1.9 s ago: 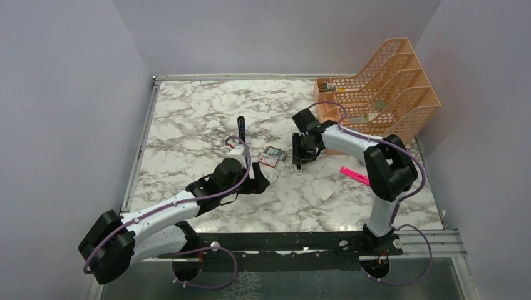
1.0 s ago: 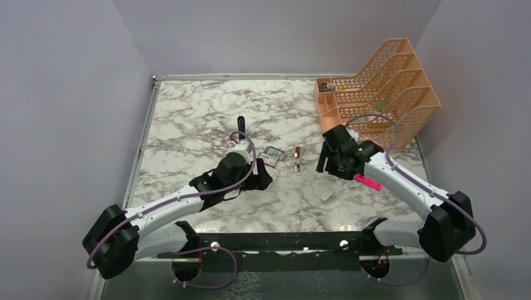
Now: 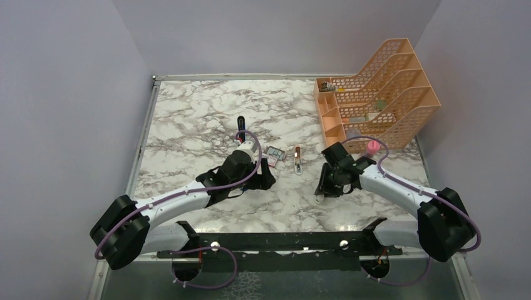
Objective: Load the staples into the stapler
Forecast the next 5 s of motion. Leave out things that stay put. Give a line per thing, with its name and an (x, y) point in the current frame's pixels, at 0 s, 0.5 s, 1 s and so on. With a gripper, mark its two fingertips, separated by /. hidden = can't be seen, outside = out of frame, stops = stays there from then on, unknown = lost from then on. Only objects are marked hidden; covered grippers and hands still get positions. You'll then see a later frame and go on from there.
small white stapler: (323, 196) (321, 196) (313, 195) (297, 188) (288, 181) (287, 183) (287, 187) (287, 187) (290, 190) (292, 189) (295, 188)
robot's left gripper: (258, 178)/(275, 180) (260, 180)/(277, 181) (263, 180)/(280, 181) (266, 192)/(280, 191) (278, 189)/(285, 189) (284, 190)/(284, 190) (279, 189)/(279, 189) (277, 190)/(277, 190) (277, 197)/(277, 197) (285, 194)/(285, 194) (291, 195)/(291, 195)
robot's right gripper: (317, 193)/(323, 195) (313, 193)/(326, 196) (314, 198)/(319, 199) (295, 190)/(299, 192) (287, 186)/(290, 188) (289, 189)/(291, 190) (292, 189)/(295, 191) (296, 181)/(299, 183) (294, 179)/(303, 182) (292, 178)/(304, 182) (295, 182)/(301, 184)

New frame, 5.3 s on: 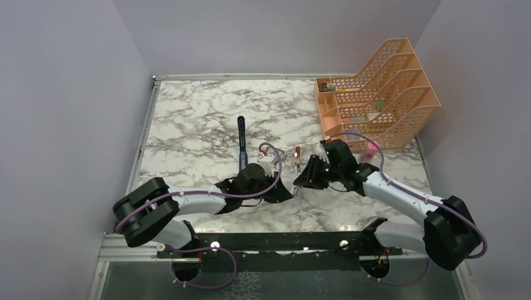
small white stapler: (296, 188) (308, 180) (311, 171) (310, 167) stops
robot's left gripper: (291, 195)/(292, 195) (268, 180)/(283, 181) (243, 162)/(264, 162) (237, 162)/(259, 163) (236, 161)/(257, 161) (232, 157)/(254, 157) (225, 156)/(247, 152) (223, 158)/(245, 153) (223, 160)/(245, 154) stops
robot's right gripper: (295, 183)/(300, 184) (306, 175)/(312, 175) (309, 166)/(315, 166) (307, 164)/(314, 164) (309, 164)/(320, 163) (306, 139)/(315, 139) (285, 132)/(290, 130) (282, 141)/(286, 140) (281, 154)/(285, 152) (280, 153)/(284, 151) (266, 152)/(272, 149)

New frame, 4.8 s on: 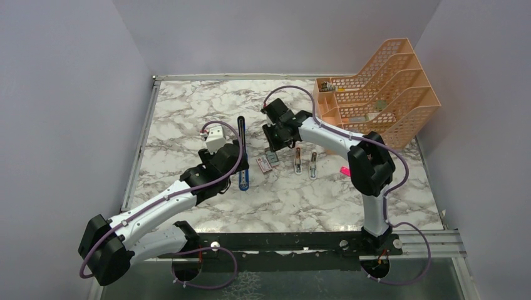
silver staple strip: (272, 157) (272, 157) (272, 157) (272, 157) (272, 157) hidden hidden hidden (287, 196) stops
robot's right gripper: (272, 151)/(277, 148) (266, 151)/(272, 149) (267, 152)/(273, 150) (267, 153)/(274, 150) (267, 154)/(274, 151) (268, 153)/(273, 152) (267, 148)/(272, 146) (283, 167)/(288, 166) (283, 194)/(289, 192) (282, 192)/(290, 190) (287, 191)/(291, 190)

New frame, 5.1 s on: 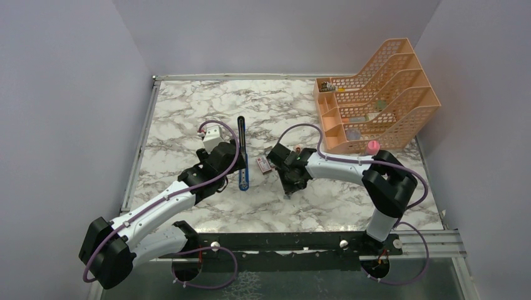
robot's left gripper: (219, 161)/(240, 155) (219, 161)/(240, 155) (214, 162)/(235, 155) (210, 165)/(231, 157) (208, 166)/(229, 159) (206, 155)/(228, 148) (179, 139)/(203, 128) (163, 147)/(186, 133) stops
robot's right gripper: (288, 192)/(291, 191) (289, 199)/(293, 198) (283, 199)/(293, 195) (281, 200)/(289, 198) (281, 200)/(286, 199) (277, 191)/(280, 190) (250, 165)/(253, 165) (243, 162)/(246, 162) (242, 163)/(245, 163) stops

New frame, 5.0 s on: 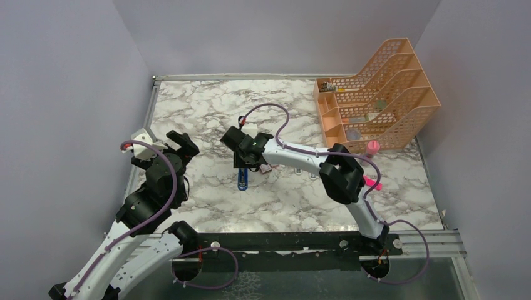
silver staple strip: hidden (273, 159) (273, 159) (273, 159) (273, 159) (273, 159) (273, 159) hidden (291, 186) stops
robot's left gripper: (162, 148)/(184, 134) (171, 148)/(194, 135) (204, 162)/(226, 155) stops
robot's right gripper: (238, 165)/(246, 165) (255, 152)/(262, 152) (271, 153)/(276, 152) (269, 154)/(275, 152) (267, 154)/(273, 152) (268, 156)/(273, 155) (269, 156)/(273, 155) (282, 170)/(285, 169) (288, 187)/(293, 183) (287, 179)/(294, 177) (288, 182)/(295, 180)

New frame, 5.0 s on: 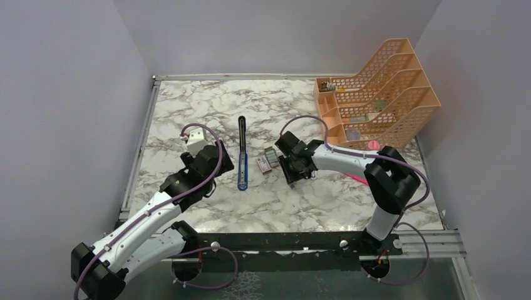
robot's right gripper: (288, 182)/(295, 179) (291, 186)/(299, 183) (292, 186)/(298, 185) (293, 186)/(296, 185) (292, 186)/(296, 185) (293, 184)/(296, 184) (294, 173)/(297, 173) (296, 159)/(299, 159) stops

